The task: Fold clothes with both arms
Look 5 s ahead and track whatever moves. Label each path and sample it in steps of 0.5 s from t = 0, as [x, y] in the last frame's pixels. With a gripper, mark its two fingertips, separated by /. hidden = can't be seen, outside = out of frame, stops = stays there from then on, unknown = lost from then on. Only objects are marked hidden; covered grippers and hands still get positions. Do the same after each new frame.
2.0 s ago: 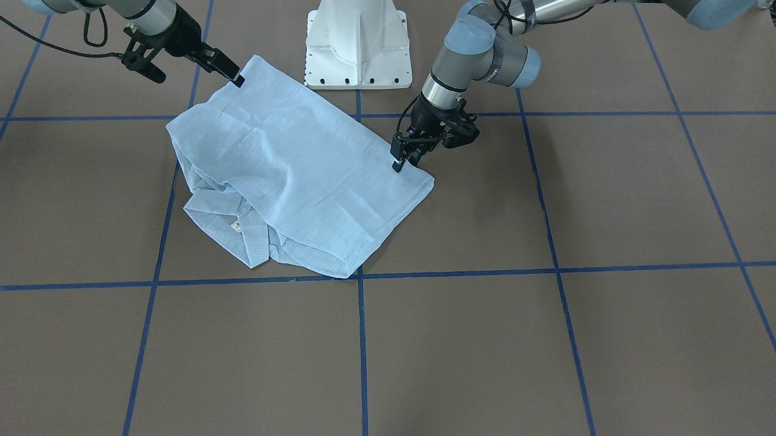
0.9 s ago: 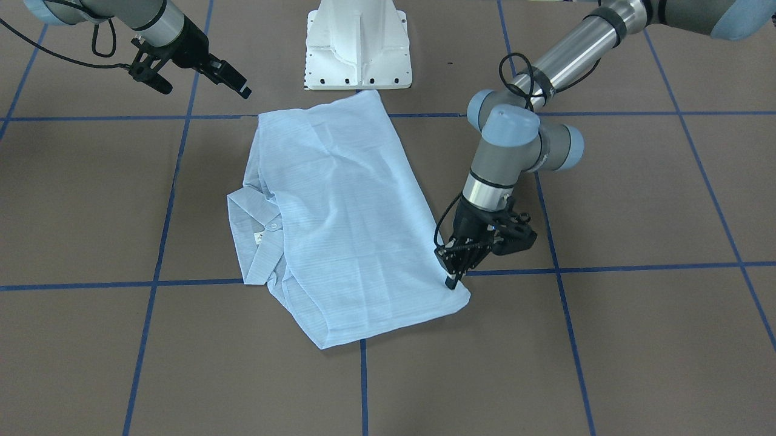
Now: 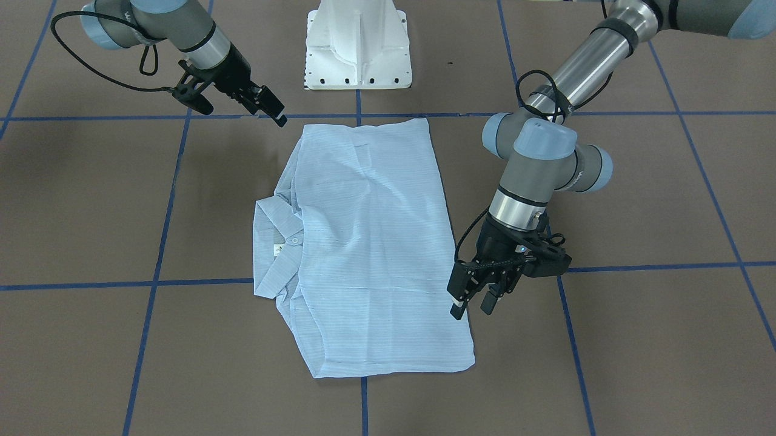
robot's left gripper: [484, 314]/[456, 318] [485, 302]/[457, 306] [483, 301]/[456, 304] [481, 299]/[454, 303] [481, 299]/[454, 303] [479, 296]/[453, 301] [466, 237]/[444, 239] [448, 167]/[430, 170] [435, 139]/[418, 143] [429, 134]/[415, 138] [428, 132]/[415, 136]
robot's right gripper: [285, 124]/[259, 113] [315, 136]/[292, 120] [328, 139]/[307, 122] [330, 145]/[309, 128] [324, 144]/[315, 136] [321, 138]/[321, 137] stops

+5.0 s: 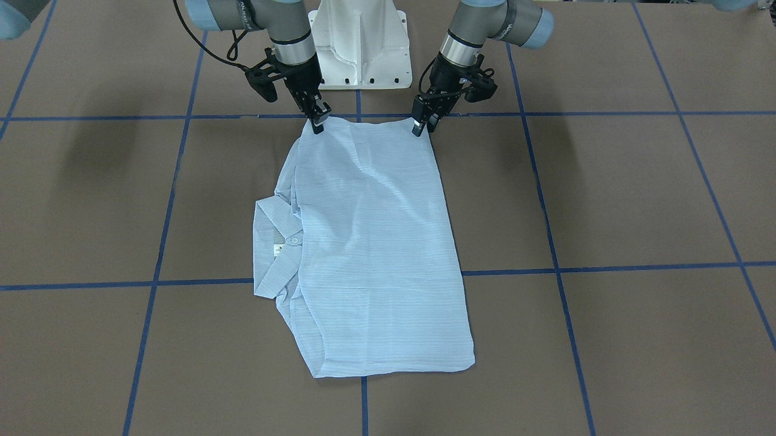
light blue shirt: [367, 252] [367, 252] [367, 252] [367, 252] [367, 251] [365, 241] [362, 229] [363, 242] [365, 257] [367, 269] [369, 277]
robot's left gripper: [428, 132]/[415, 136] [429, 127]/[414, 131] [428, 123]/[412, 128] [424, 121]/[412, 125] [416, 119]/[416, 119] [410, 101]/[410, 101] [407, 71]/[406, 71] [419, 123]/[419, 123] [427, 173]/[427, 174] [450, 259]/[450, 259] [471, 314]/[471, 314]
robot's right gripper: [320, 132]/[320, 132] [320, 132]/[320, 132] [320, 132]/[320, 132] [320, 132]/[320, 132] [320, 132]/[319, 132] [317, 121]/[316, 121] [302, 108]/[301, 108] [303, 158]/[303, 157] [308, 207]/[308, 206] [325, 286]/[324, 285] [323, 325]/[322, 324]

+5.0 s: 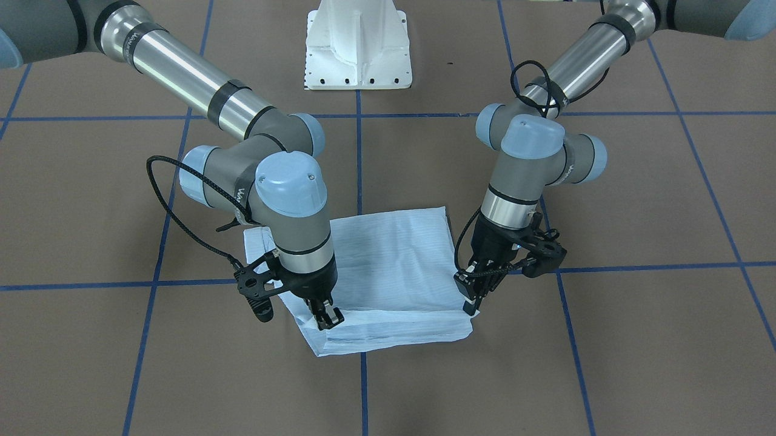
robot's left gripper: [470, 312]/[470, 312] [501, 328]/[480, 336] [565, 330]/[523, 332] [710, 323]/[659, 309] outside outside outside outside outside outside outside
robot's right gripper: [324, 324]/[323, 323] [300, 360]/[277, 335] [181, 376]/[141, 350] outside outside outside outside outside outside stops

